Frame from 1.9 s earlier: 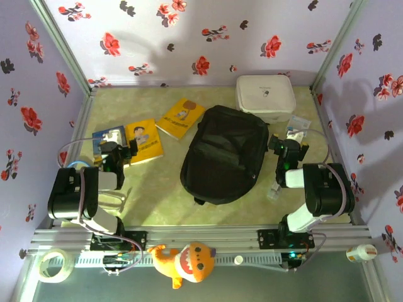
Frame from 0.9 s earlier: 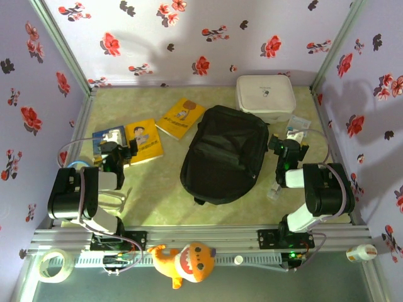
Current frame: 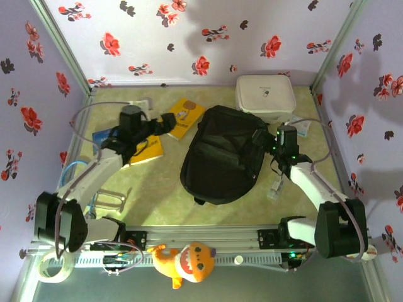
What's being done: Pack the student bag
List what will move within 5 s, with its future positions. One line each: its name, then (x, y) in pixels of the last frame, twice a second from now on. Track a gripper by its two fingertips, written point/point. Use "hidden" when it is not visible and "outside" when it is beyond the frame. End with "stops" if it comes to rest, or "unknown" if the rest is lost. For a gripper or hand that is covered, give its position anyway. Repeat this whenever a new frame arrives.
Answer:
black backpack: (224, 155) (224, 155) (202, 149) (194, 145) (191, 143) stops
yellow book with cartoon man: (144, 142) (144, 142) (138, 140) (135, 139) (132, 137) stops
yellow book with brown cartoon figure: (180, 118) (180, 118) (167, 112) (160, 109) (156, 106) stops
blue Animal Farm book: (111, 149) (111, 149) (107, 149) (104, 149) (101, 148) stops
robot's left gripper: (153, 119)/(173, 116) (199, 153)/(217, 150) (176, 147)/(194, 144) (161, 141)/(180, 135) (177, 140)/(197, 138) (202, 154)/(211, 151) (209, 152)/(215, 149) (212, 152)/(217, 149) (214, 152)/(214, 152) (211, 151)/(211, 151) (209, 154)/(209, 154)
robot's right gripper: (259, 135)/(277, 146) (247, 141)/(261, 153) (222, 142)/(235, 153) (208, 130)/(219, 139) (224, 132)/(236, 140) (227, 142)/(238, 149) (227, 140)/(237, 147) (227, 140)/(236, 147) (227, 141)/(235, 147) (221, 144)/(229, 149) (219, 144)/(221, 145)

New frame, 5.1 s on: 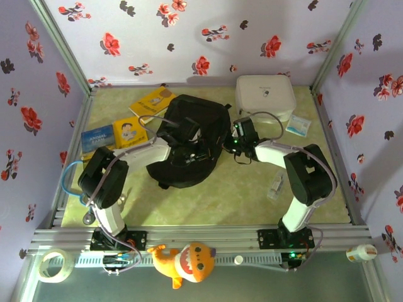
black backpack: (190, 142) (190, 139) (190, 138) (190, 137) (192, 135) (193, 132) (193, 132) (193, 132) (194, 130) stops
yellow book with brown cartoon figure: (153, 105) (151, 103) (150, 102) (150, 102) (149, 101) stops
robot's left gripper: (208, 155)/(208, 155) (200, 162)/(200, 162) (202, 161)/(203, 161) (202, 162)/(202, 162) (192, 169)/(192, 169) (181, 169)/(182, 169) (188, 169)/(188, 169) (191, 167)/(191, 167) (179, 165)/(179, 165) (187, 166)/(187, 166) (198, 159)/(198, 159)
robot's right gripper: (219, 143)/(220, 143) (221, 137)/(222, 138) (218, 140)/(226, 147) (219, 152)/(220, 153) (224, 146)/(225, 147) (225, 141)/(227, 143) (221, 146)/(230, 155) (211, 154)/(215, 160) (219, 149)/(222, 151) (222, 144)/(230, 154) (217, 154)/(224, 165)

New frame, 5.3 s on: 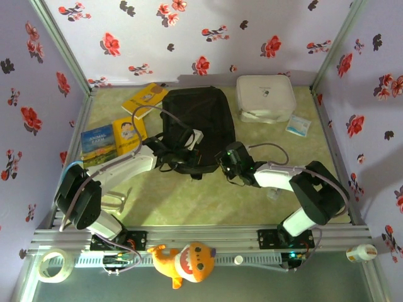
black backpack: (198, 130) (200, 129) (202, 128) (203, 127) (202, 128) (202, 130) (203, 130) (205, 130) stops
robot's left gripper: (198, 158)/(198, 158) (186, 165)/(186, 165) (182, 163)/(182, 163) (183, 161)/(183, 161) (197, 157)/(197, 157) (191, 159)/(191, 159) (182, 163)/(183, 163) (181, 162)/(181, 162) (183, 155)/(183, 155) (182, 156)/(182, 156) (195, 155)/(195, 155)
robot's right gripper: (218, 158)/(221, 163) (225, 154)/(227, 157) (227, 152)/(229, 155) (229, 151)/(231, 154) (225, 149)/(235, 162) (226, 159)/(229, 163) (229, 159)/(230, 160) (231, 158)/(231, 159) (235, 158)/(236, 159) (238, 156)/(239, 157) (235, 153)/(245, 166)

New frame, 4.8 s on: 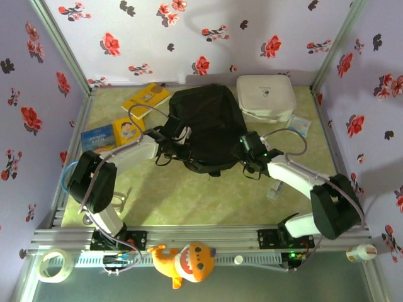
black backpack: (208, 129) (208, 129) (208, 129) (208, 128) (207, 125) (203, 123) stops
yellow book with cartoon man: (130, 136) (130, 136) (130, 136) (130, 136) (130, 136) (130, 137) (134, 142) (138, 147) (140, 151) (141, 155) (142, 155)
robot's left gripper: (187, 155)/(187, 155) (196, 155)/(196, 155) (185, 152)/(185, 152) (173, 143)/(173, 143) (172, 136)/(172, 136) (159, 127)/(168, 126) (130, 145)/(143, 139) (137, 148)/(150, 143) (142, 165)/(155, 159) (123, 172)/(135, 160) (128, 173)/(138, 163)
robot's right gripper: (237, 151)/(246, 162) (226, 158)/(235, 172) (228, 162)/(230, 165) (229, 159)/(230, 161) (229, 158)/(231, 160) (224, 149)/(236, 159) (209, 138)/(224, 145) (199, 133)/(214, 139) (184, 133)/(199, 137) (153, 148)/(164, 147) (154, 159)/(162, 157)

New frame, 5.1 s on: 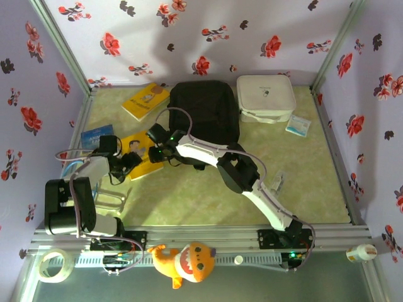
yellow book with cartoon man: (142, 155) (143, 151) (140, 146) (137, 138) (156, 113) (174, 92) (182, 91) (183, 93) (205, 109) (232, 122) (247, 129)
robot's left gripper: (129, 173)/(139, 162) (133, 163)/(139, 154) (137, 160)/(141, 155) (131, 148)/(133, 146) (141, 120)/(142, 118) (172, 106)/(172, 104) (178, 106)/(178, 104) (179, 107)/(179, 106) (171, 124)/(181, 116) (180, 138)/(194, 133) (198, 146)/(210, 141)
robot's right gripper: (154, 159)/(161, 157) (155, 157)/(161, 156) (154, 156)/(160, 156) (156, 143)/(167, 144) (182, 130)/(194, 139) (192, 112)/(196, 127) (190, 96)/(190, 111) (190, 102)/(190, 105) (211, 120)/(212, 122) (236, 129)/(237, 131) (250, 136)/(251, 138)

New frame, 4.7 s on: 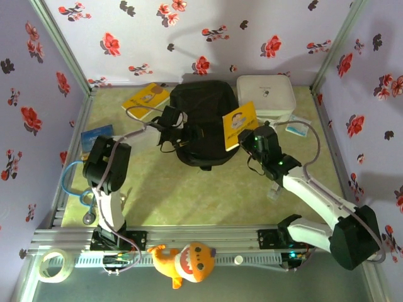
yellow book with cartoon man: (241, 126) (250, 131) (260, 136) (266, 140) (268, 141) (267, 143) (265, 145) (262, 148) (254, 145) (241, 139) (229, 133)
robot's left gripper: (188, 142)/(201, 136) (197, 142)/(211, 141) (206, 143)/(213, 157) (207, 147)/(209, 160) (211, 146)/(211, 157) (212, 145)/(212, 146) (208, 121)/(208, 122) (210, 113)/(210, 114) (209, 116)/(210, 116) (212, 115)/(212, 115) (213, 111)/(214, 112)
robot's right gripper: (243, 133)/(244, 135) (257, 137)/(259, 139) (265, 145)/(267, 147) (266, 147)/(268, 149) (269, 148)/(270, 150) (270, 150)/(271, 152) (263, 153)/(264, 155) (260, 152)/(261, 154) (257, 154)/(258, 156) (240, 143)/(240, 145) (230, 137)/(231, 139)

